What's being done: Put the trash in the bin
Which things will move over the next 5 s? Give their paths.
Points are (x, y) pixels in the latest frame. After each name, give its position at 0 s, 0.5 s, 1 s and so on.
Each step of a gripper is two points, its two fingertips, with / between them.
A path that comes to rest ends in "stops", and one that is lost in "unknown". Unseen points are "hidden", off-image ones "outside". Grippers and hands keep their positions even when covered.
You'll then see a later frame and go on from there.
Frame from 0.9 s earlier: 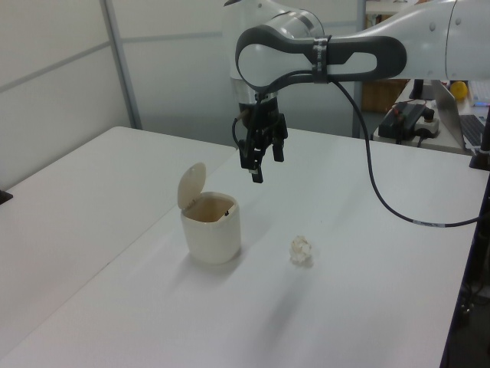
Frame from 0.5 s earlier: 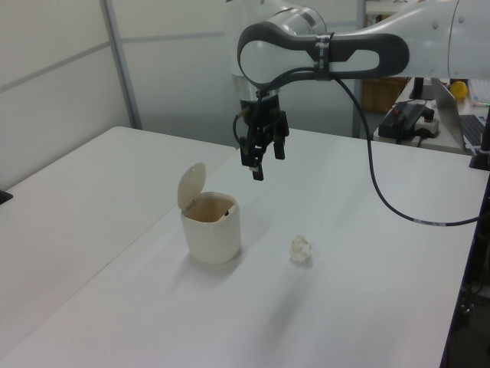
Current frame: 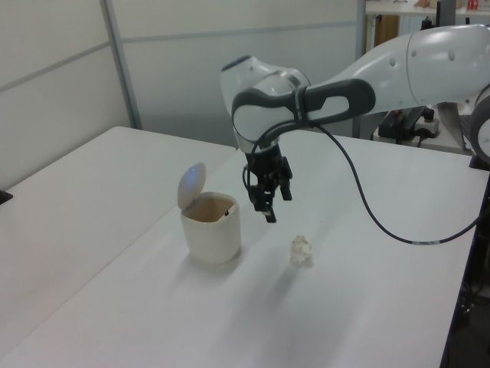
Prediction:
crumpled white paper ball: (301, 250) (301, 250) (301, 250) (304, 248) (302, 246) (303, 246) (283, 208) (233, 200) hidden hidden hidden
gripper: (288, 200)/(273, 221) (306, 226)/(296, 247) (306, 235)/(297, 254) (304, 241)/(296, 258) (305, 235)/(296, 255) (306, 240)/(300, 255) (290, 210)/(284, 221) (222, 183)/(211, 194) (213, 191)/(196, 205) (234, 191)/(213, 209) (279, 171)/(261, 192)

